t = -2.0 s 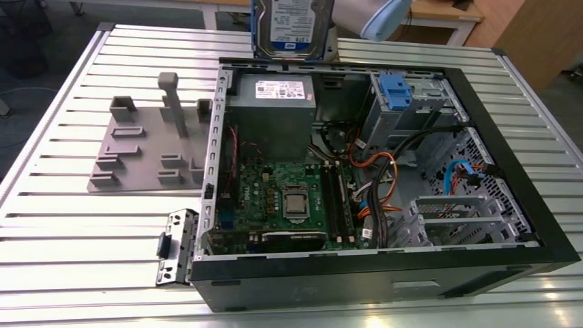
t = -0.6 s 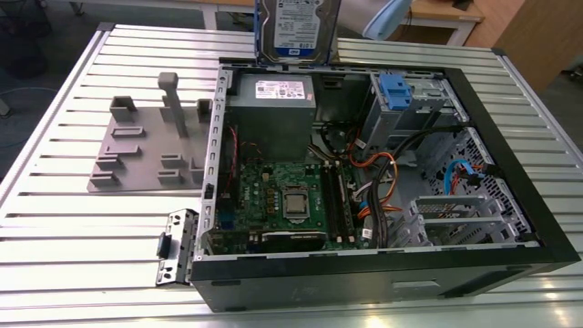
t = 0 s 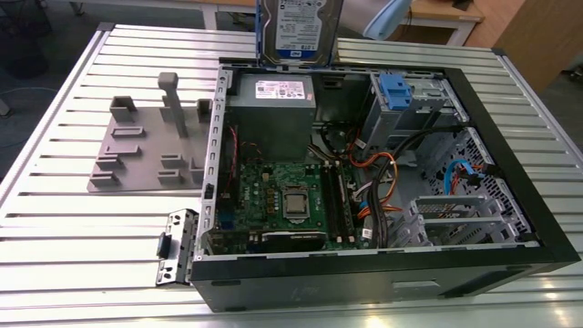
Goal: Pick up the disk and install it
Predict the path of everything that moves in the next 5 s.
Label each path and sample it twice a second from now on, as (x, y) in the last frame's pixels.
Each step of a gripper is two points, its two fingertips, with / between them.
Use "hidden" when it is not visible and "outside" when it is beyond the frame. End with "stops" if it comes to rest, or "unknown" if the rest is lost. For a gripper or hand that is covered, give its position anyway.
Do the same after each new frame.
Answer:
hard disk in blue caddy: (298, 13) (299, 15) (300, 17) (302, 18) (303, 20) (304, 22) (304, 23) (305, 25) (306, 33) (308, 39) (309, 45)
gripper: outside/(287, 0) outside/(289, 2) outside/(290, 4) outside/(291, 6) outside/(293, 8) outside/(294, 10) outside/(295, 10) (293, 0)/(295, 12) (294, 8)/(296, 20) (294, 16)/(297, 29) (295, 21)/(297, 35)

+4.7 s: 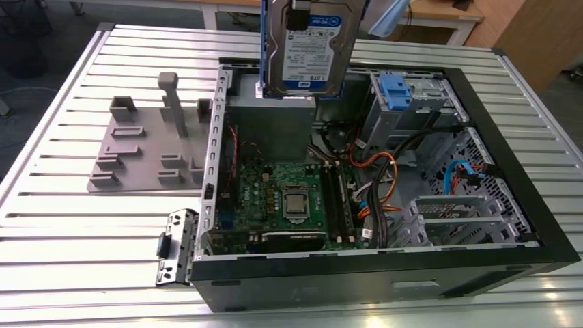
hard disk in blue caddy: (309, 42) (310, 47) (311, 53) (312, 59) (313, 65) (314, 72) (315, 78) (317, 84) (319, 95) (320, 106) (322, 117)
gripper: (294, 18)/(297, 31) (295, 23)/(297, 37) (295, 27)/(298, 41) (296, 33)/(298, 47) (297, 42)/(299, 58) (297, 50)/(300, 66) (297, 55)/(300, 72) (298, 62)/(300, 80) (299, 72)/(301, 91) (300, 84)/(303, 105) (301, 94)/(304, 116)

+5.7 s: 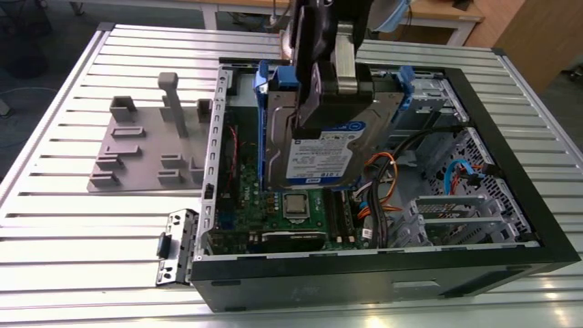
hard disk in blue caddy: (325, 133) (326, 139) (327, 139) (336, 140) (346, 141) (355, 143) (364, 145) (373, 147) (382, 149) (390, 153) (400, 156)
gripper: (303, 111)/(306, 134) (304, 117)/(307, 141) (304, 117)/(307, 141) (309, 117)/(313, 141) (320, 118)/(324, 142) (328, 120)/(333, 144) (337, 122)/(343, 147) (346, 125)/(352, 150) (354, 127)/(360, 153) (362, 130)/(368, 156) (371, 134)/(379, 160)

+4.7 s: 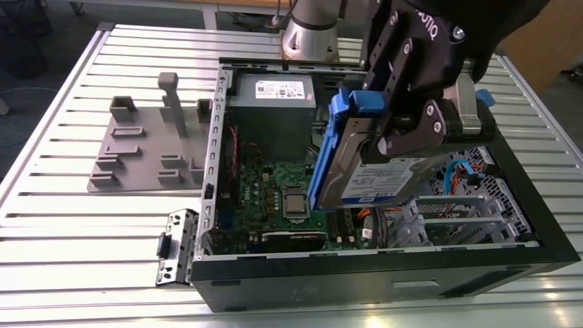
hard disk in blue caddy: (394, 154) (404, 157) (413, 161) (422, 164) (430, 166) (438, 169) (446, 172) (456, 175) (465, 179) (475, 182) (485, 185)
gripper: (365, 131)/(372, 157) (375, 135)/(382, 161) (383, 138)/(391, 164) (391, 140)/(400, 167) (400, 143)/(409, 170) (410, 146)/(420, 173) (420, 149)/(430, 176) (430, 152)/(441, 179) (439, 155)/(451, 182) (448, 157)/(461, 185) (458, 160)/(471, 188)

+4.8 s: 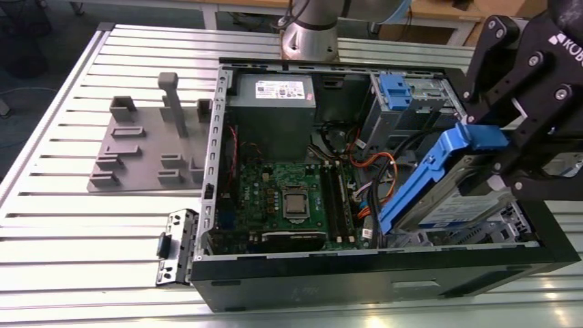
hard disk in blue caddy: (481, 184) (490, 187) (500, 190) (511, 193) (523, 197) (534, 199) (544, 198) (554, 198) (555, 194) (552, 189) (548, 184)
gripper: (454, 159)/(467, 187) (464, 162)/(477, 190) (473, 165)/(487, 194) (485, 168)/(499, 197) (499, 171)/(514, 200) (512, 174)/(529, 203) (529, 175)/(546, 205) (538, 173)/(555, 202) (533, 169)/(549, 197) (529, 163)/(544, 190) (526, 159)/(540, 185)

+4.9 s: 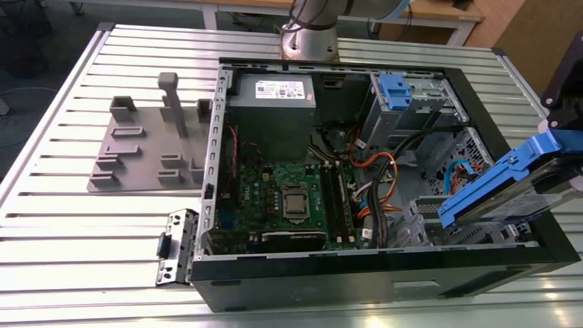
hard disk in blue caddy: (548, 184) (547, 184) (544, 184) (538, 183) (531, 183) (525, 182) (518, 181) stops
gripper: (526, 159)/(541, 185) (525, 158)/(540, 185) (523, 160)/(538, 186) (521, 161)/(535, 187) (514, 160)/(528, 186) (504, 155)/(517, 179) (499, 159)/(511, 183) (495, 162)/(506, 186) (493, 163)/(505, 187) (497, 160)/(509, 184) (496, 159)/(508, 183)

